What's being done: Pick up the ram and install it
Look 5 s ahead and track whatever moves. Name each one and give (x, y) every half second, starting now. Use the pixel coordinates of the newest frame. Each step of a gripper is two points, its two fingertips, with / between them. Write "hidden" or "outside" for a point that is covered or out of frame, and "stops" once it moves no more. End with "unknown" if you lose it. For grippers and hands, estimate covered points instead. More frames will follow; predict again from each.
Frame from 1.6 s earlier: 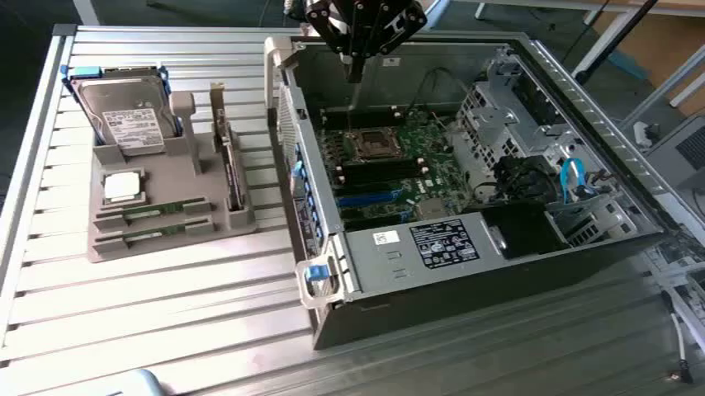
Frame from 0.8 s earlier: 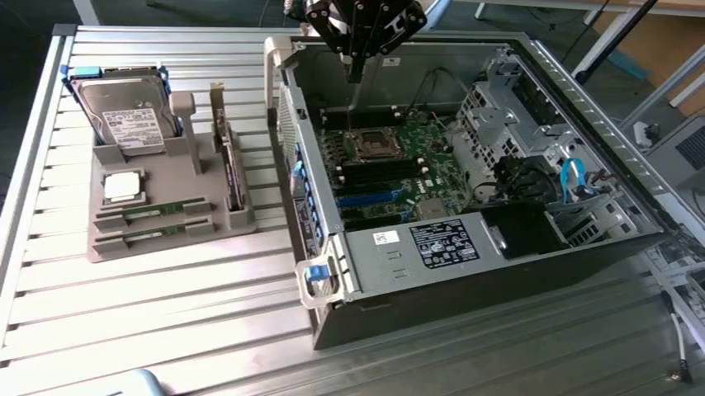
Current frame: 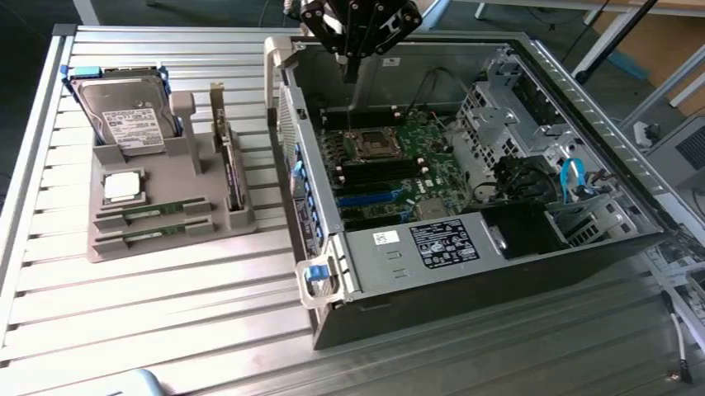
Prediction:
gripper: (321, 122)/(320, 122) (315, 121)/(314, 121) (309, 121)/(308, 121) (303, 121)/(302, 121) (295, 121)/(295, 121) (286, 120)/(286, 120) (275, 120)/(274, 120) (264, 119)/(264, 119) (253, 119)/(253, 119) (244, 119)/(243, 119) (233, 118)/(233, 118)

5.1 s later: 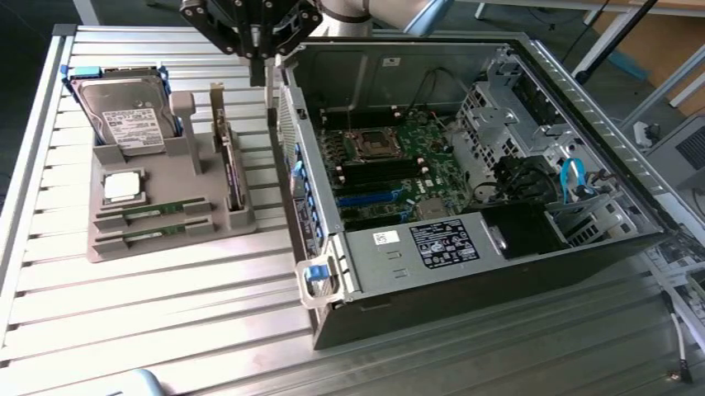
gripper: (231, 118)/(231, 118) (221, 118)/(220, 118) (210, 117)/(209, 117) (198, 117)/(198, 117) (186, 116)/(186, 116) (174, 116)/(173, 116) (160, 115)/(160, 115) (147, 115)/(147, 115) (135, 115)/(135, 115) (123, 114)/(122, 114) (118, 114)/(118, 114)

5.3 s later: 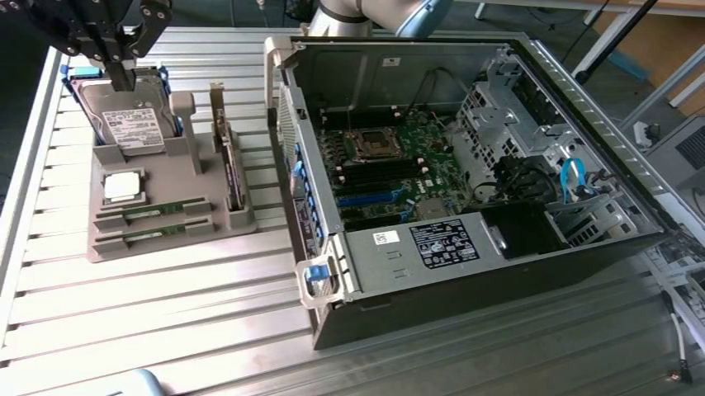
gripper: (118, 114)/(118, 114) (118, 115)/(117, 114) (115, 118)/(114, 118) (112, 122)/(111, 122) (109, 126)/(109, 126) stops

